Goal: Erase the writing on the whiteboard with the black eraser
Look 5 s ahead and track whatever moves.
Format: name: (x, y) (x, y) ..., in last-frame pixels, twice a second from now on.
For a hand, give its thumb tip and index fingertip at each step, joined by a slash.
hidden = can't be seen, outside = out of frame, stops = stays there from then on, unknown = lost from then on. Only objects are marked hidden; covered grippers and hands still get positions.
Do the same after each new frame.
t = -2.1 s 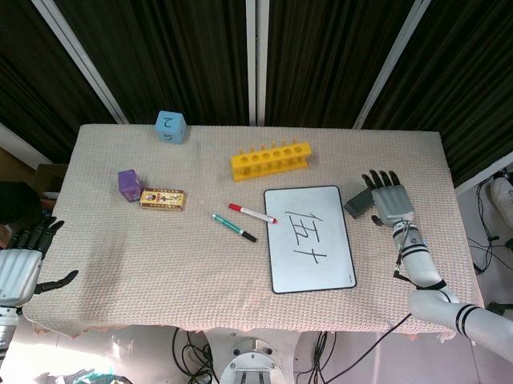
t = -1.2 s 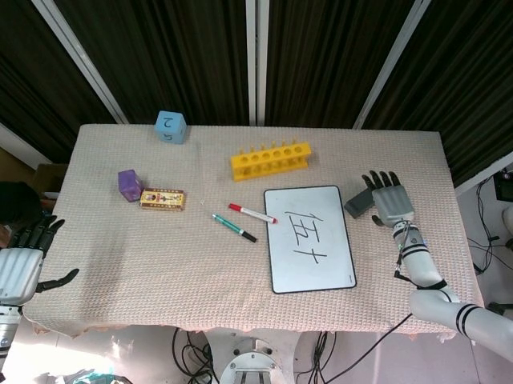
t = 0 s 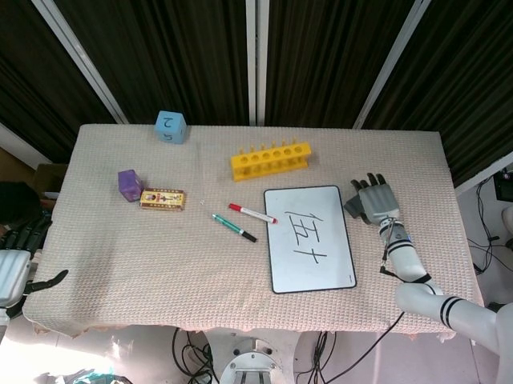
black eraser: (362, 202) (363, 204) (361, 204) (351, 208) (330, 243) (319, 253) (304, 246) (299, 236) (306, 227) (320, 231) (315, 227)
right robot hand: (362, 214)/(352, 182) (361, 214)/(355, 191) (359, 213)/(353, 191) (350, 217)/(341, 195) (332, 252)/(317, 233) (322, 262)/(305, 244) (307, 255)/(291, 238) (302, 245)/(286, 227) (307, 236)/(293, 216) (322, 240)/(308, 220) (317, 236)/(303, 216)

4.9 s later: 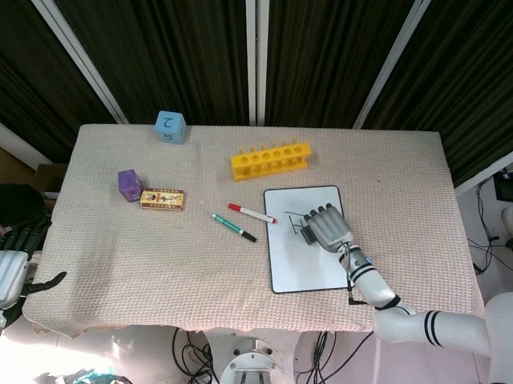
black eraser: (317, 229) (307, 220) (301, 222) (302, 231) (304, 231) (308, 223) (305, 215) (300, 209) (298, 205) (295, 208) (294, 216)
right robot hand: (319, 238)/(305, 218) (308, 229)/(294, 209) (302, 231)/(288, 212) (304, 240)/(290, 221) (305, 240)/(291, 221) (309, 232)/(295, 212) (305, 224)/(293, 204) (299, 218)/(287, 197) (296, 214)/(284, 193) (294, 216)/(282, 196) (293, 225)/(281, 205)

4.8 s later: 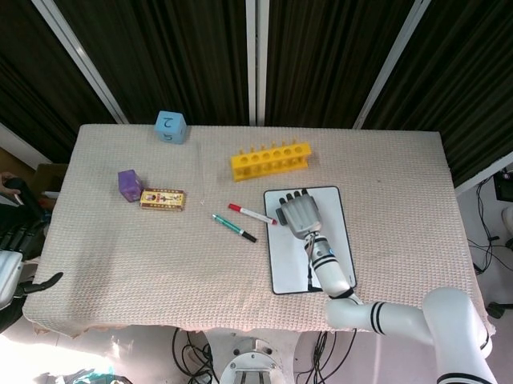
black eraser: (294, 212) (293, 222) (297, 203) (295, 201) (296, 208) (310, 222) (311, 242) (313, 258) (326, 258) (389, 210) (390, 215)
left robot hand: (63, 273)/(46, 222) (68, 274)/(54, 223) (64, 273)/(50, 222) (59, 273)/(43, 222) (63, 273)/(47, 222) (69, 274)/(56, 223) (73, 275)/(61, 224) (76, 276)/(66, 225) (77, 276)/(66, 224) (75, 274)/(63, 222) (75, 272)/(63, 220)
right robot hand: (293, 221)/(281, 201) (293, 230)/(281, 210) (295, 213)/(284, 191) (292, 210)/(281, 189) (293, 218)/(279, 198) (309, 234)/(293, 214) (311, 253)/(295, 235) (315, 270)/(298, 253) (328, 269)/(313, 250) (386, 222)/(378, 196) (387, 225)/(381, 202)

